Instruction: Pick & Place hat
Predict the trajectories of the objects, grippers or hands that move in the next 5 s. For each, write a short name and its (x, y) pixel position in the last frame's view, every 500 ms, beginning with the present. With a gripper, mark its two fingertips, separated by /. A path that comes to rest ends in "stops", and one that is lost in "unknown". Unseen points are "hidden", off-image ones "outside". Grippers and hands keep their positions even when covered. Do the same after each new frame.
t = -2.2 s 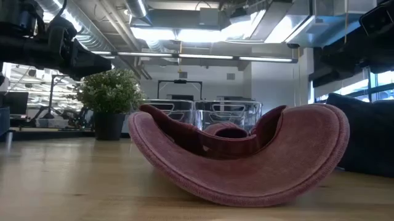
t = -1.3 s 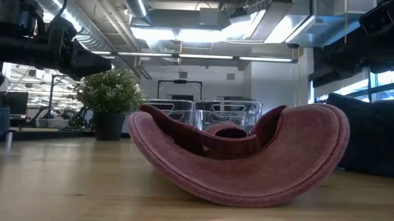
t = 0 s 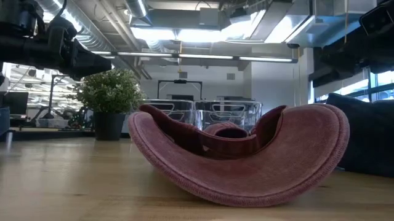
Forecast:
dark blue baseball cap: (364, 135) (364, 135) (364, 135) (364, 135) (364, 135) (364, 135) (364, 135) (362, 134) (354, 130) (302, 83) (240, 26)
maroon baseball cap: (240, 155) (240, 155) (240, 155) (240, 155) (240, 155) (240, 155) (240, 155) (240, 155) (240, 155) (229, 148) (214, 141)
robot's left gripper: (112, 68)/(111, 64) (112, 68)/(111, 64) (112, 68)/(111, 64) (112, 68)/(111, 65) (112, 68)/(111, 64) (112, 68)/(111, 64) (112, 68)/(111, 64) (112, 68)/(111, 64) (112, 68)/(111, 64) (112, 66)/(111, 61) (106, 27)/(100, 15)
robot's right gripper: (340, 50)/(320, 60) (315, 28)/(307, 45) outside/(308, 11) (296, 11)/(295, 29) (332, 85)/(320, 96) (358, 148)/(334, 148) (363, 170)/(340, 166) (355, 167)/(349, 166) (340, 122)/(339, 123) (278, 27)/(278, 27) outside

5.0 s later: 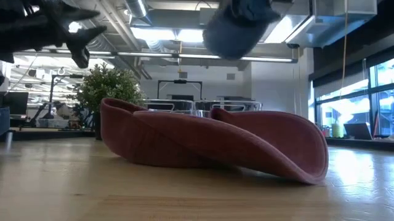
dark blue baseball cap: (240, 26) (177, 11) (142, 2) (150, 2) hidden hidden hidden hidden hidden hidden hidden
robot's left gripper: (106, 27)/(100, 15) outside outside outside outside outside outside outside outside outside outside

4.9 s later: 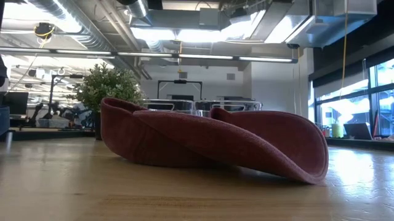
dark blue baseball cap: hidden hidden (185, 0) (183, 32) (179, 43) (177, 66) (177, 96) (176, 98) (176, 102) (176, 107) (174, 115)
robot's left gripper: outside outside outside outside (180, 4)/(180, 4) (177, 34)/(177, 34) (180, 66)/(180, 66) (177, 68)/(177, 68) (178, 74)/(178, 74) (176, 78)/(176, 78) (177, 92)/(177, 92)
robot's right gripper: outside outside outside outside (242, 18)/(242, 27) (232, 14)/(237, 21) (232, 15)/(237, 22) (232, 16)/(237, 23) (232, 17)/(238, 24) (233, 20)/(239, 27) (233, 20)/(239, 26)

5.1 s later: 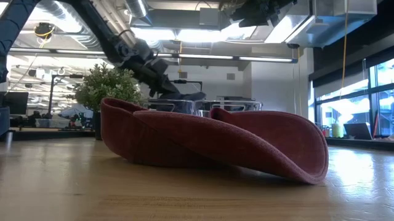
maroon baseball cap: (214, 141) (214, 141) (214, 141) (214, 141) (214, 141) (214, 141) (214, 141) (214, 141) (220, 65) hidden hidden
robot's left gripper: (179, 91)/(180, 91) (177, 92)/(177, 91) (171, 79)/(173, 75) (179, 33)/(177, 26) (158, 42)/(153, 30) (134, 52)/(125, 36) (121, 50)/(110, 30) (129, 57)/(120, 39) (131, 57)/(120, 41) outside outside
robot's right gripper: (233, 20)/(239, 26) (233, 20)/(239, 27) (234, 21)/(239, 27) (226, 22)/(230, 29) (221, 29)/(223, 40) (267, 22)/(269, 49) (278, 85)/(282, 108) (275, 120)/(279, 135) (282, 107)/(282, 107) outside outside

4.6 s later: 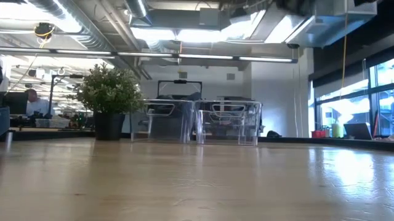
maroon baseball cap: hidden hidden hidden hidden hidden hidden hidden hidden hidden (227, 77) (220, 91)
robot's left gripper: outside outside outside outside outside outside outside outside outside (218, 36)/(218, 36) (213, 70)/(213, 71)
robot's right gripper: outside outside outside outside outside outside outside outside outside (263, 4)/(263, 17) (262, 9)/(263, 21)

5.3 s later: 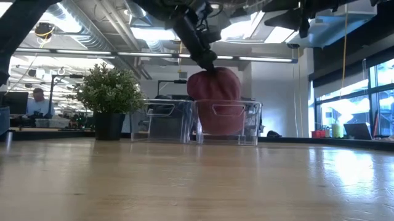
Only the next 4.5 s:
maroon baseball cap: (217, 100) (217, 102) (217, 107) (218, 108) (218, 112) stops
robot's left gripper: (213, 70)/(214, 71) (218, 71)/(218, 71) (220, 76)/(220, 78) (223, 72)/(224, 75) (215, 58)/(217, 64) (197, 58)/(199, 57) (148, 52)/(152, 50) outside outside outside
robot's right gripper: (262, 12)/(264, 24) (262, 14)/(265, 25) (263, 17)/(266, 28) (263, 19)/(266, 29) (263, 20)/(266, 29) (263, 22)/(267, 31) (257, 32)/(261, 41) (247, 44)/(250, 53) (242, 48)/(245, 58) (238, 39)/(240, 50)

